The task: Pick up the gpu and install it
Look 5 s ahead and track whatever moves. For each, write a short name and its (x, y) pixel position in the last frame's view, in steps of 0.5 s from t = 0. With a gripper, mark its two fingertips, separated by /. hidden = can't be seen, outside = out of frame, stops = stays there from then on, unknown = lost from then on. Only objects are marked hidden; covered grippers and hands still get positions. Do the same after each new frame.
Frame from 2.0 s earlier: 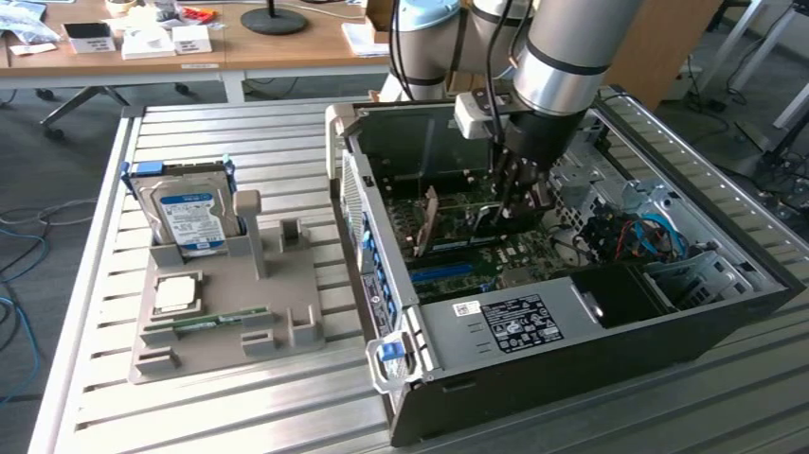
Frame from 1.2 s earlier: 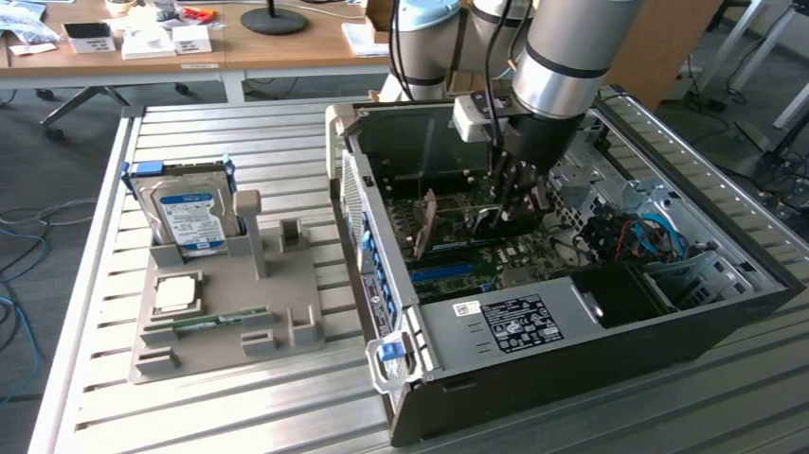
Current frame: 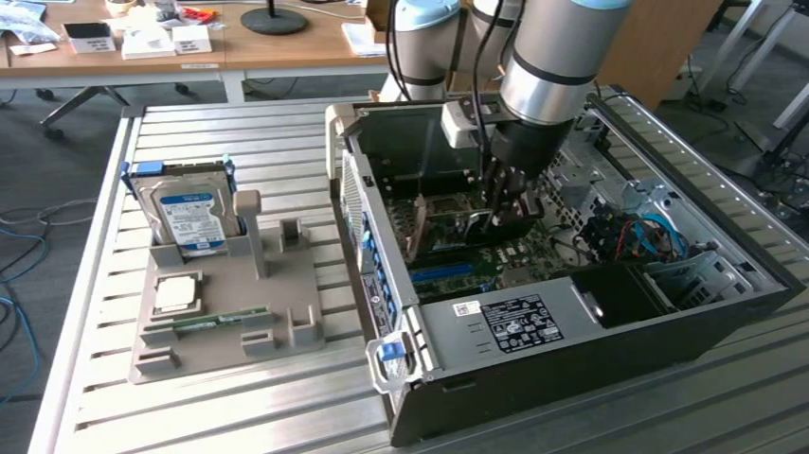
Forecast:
graphics card: (474, 230) (472, 230) (470, 231) (466, 231) (465, 232) (465, 233) (464, 235) (462, 236) stops
gripper: (489, 219)/(494, 229) (487, 221)/(492, 231) (486, 221)/(490, 232) (481, 222)/(485, 233) (481, 223)/(485, 234) (480, 225)/(485, 236) (480, 227)/(484, 237) (477, 228)/(482, 238) (475, 230)/(479, 241) stops

